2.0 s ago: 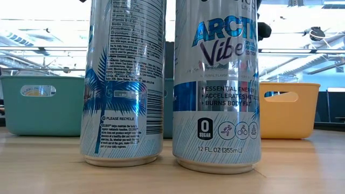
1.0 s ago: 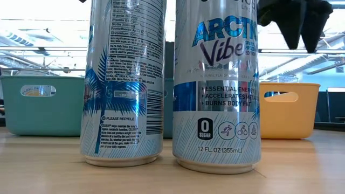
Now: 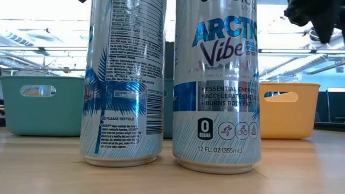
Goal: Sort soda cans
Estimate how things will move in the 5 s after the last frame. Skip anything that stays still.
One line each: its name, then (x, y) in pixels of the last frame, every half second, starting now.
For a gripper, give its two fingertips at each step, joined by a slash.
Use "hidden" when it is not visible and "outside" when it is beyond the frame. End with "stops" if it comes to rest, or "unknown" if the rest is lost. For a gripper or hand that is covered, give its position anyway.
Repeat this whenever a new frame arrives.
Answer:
blue and white can: hidden hidden hidden hidden hidden hidden hidden (332, 35) (293, 38) (270, 62) (258, 83)
robot's right gripper: (327, 45)/outside (342, 55)/outside outside outside outside outside outside (333, 11)/outside (288, 21)/(306, 30) (257, 48)/(273, 54) (248, 74)/(263, 76)

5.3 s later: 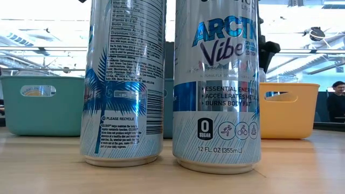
robot's right gripper: (245, 83)/(259, 83) (245, 82)/(258, 83) (247, 89)/(257, 90) (247, 90)/(258, 90) (247, 90)/(258, 90) (247, 90)/(258, 90) (247, 90)/(258, 90) (247, 90)/(258, 90) (244, 78)/(258, 81) (237, 56)/(254, 62) (238, 47)/(256, 52)

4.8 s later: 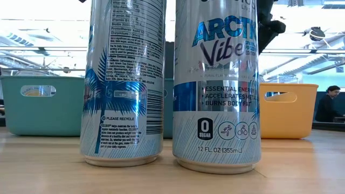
robot's left gripper: outside outside outside outside outside outside (117, 1)/outside (115, 7)/outside (100, 47)/(114, 37) (102, 67)/(114, 60) (101, 71)/(113, 66)
robot's right gripper: (236, 53)/(254, 57) (263, 40)/(284, 44) (277, 51)/(302, 60) (286, 59)/(314, 69) (283, 58)/(312, 69) (280, 57)/(307, 68) (279, 57)/(305, 68) (277, 56)/(303, 67) (274, 55)/(300, 67) stops

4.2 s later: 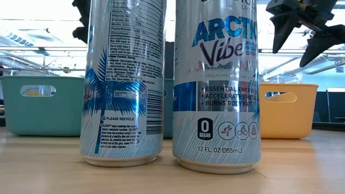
robot's left gripper: (103, 56)/(116, 48) (100, 70)/(113, 65) (99, 73)/(112, 68) (98, 75)/(109, 71) (99, 75)/(109, 71) (99, 75)/(109, 71) (100, 75)/(110, 71) (99, 75)/(112, 70) (99, 75)/(112, 70) (100, 81)/(113, 77) (100, 82)/(112, 79)

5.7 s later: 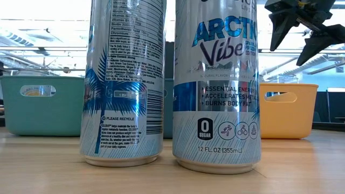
silver printed can: hidden hidden (157, 35) (161, 52) (166, 71) (167, 81) (167, 86) (167, 90) (167, 92) stops
robot's left gripper: (113, 70)/(123, 65) (133, 43)/(143, 34) (145, 21)/(152, 6) (151, 37)/(158, 24) (161, 52)/(169, 43) (167, 64)/(177, 56) (168, 71)/(178, 64) (167, 71)/(177, 66) (167, 73)/(178, 68) (164, 72)/(178, 67) (158, 61)/(170, 54)

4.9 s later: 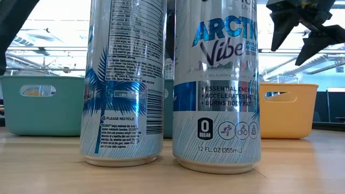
robot's left gripper: (160, 64)/(172, 57) (148, 35)/(158, 27) (109, 48)/(120, 40) (86, 46)/(95, 43) (93, 44)/(101, 40) (109, 36)/(120, 24) (101, 62)/(116, 57) (99, 80)/(113, 80) (100, 90)/(114, 89) (95, 98)/(109, 98) (93, 97)/(106, 98)

